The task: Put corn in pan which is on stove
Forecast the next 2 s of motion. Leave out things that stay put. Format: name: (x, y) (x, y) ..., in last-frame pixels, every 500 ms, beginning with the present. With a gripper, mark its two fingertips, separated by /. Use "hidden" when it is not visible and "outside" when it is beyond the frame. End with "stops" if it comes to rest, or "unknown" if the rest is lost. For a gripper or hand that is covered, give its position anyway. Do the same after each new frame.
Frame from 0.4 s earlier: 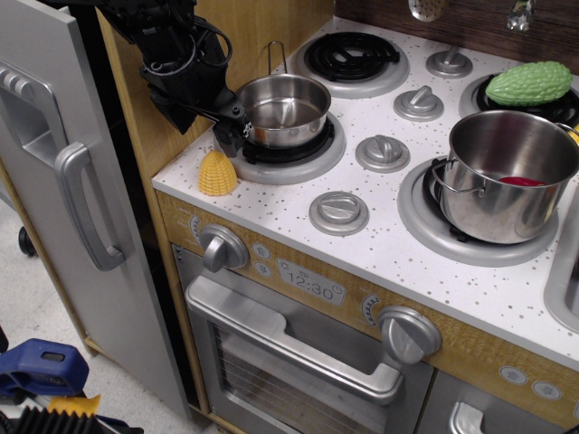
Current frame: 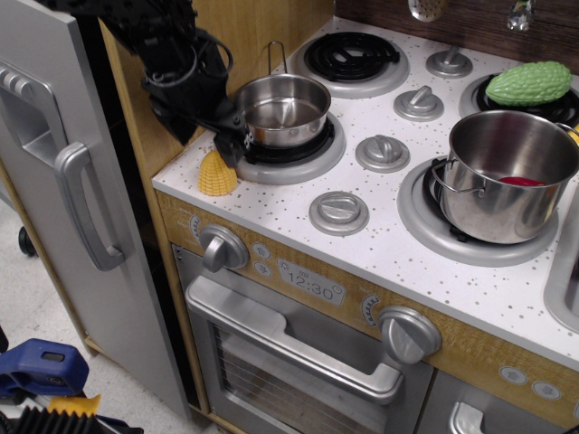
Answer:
yellow toy corn: (217, 174) (216, 174) (212, 174) (206, 143) (242, 81)
black robot gripper: (184, 145)/(232, 167) (196, 169)/(240, 188) (195, 181)/(230, 193) (190, 149)/(225, 165) (228, 85)/(261, 104)

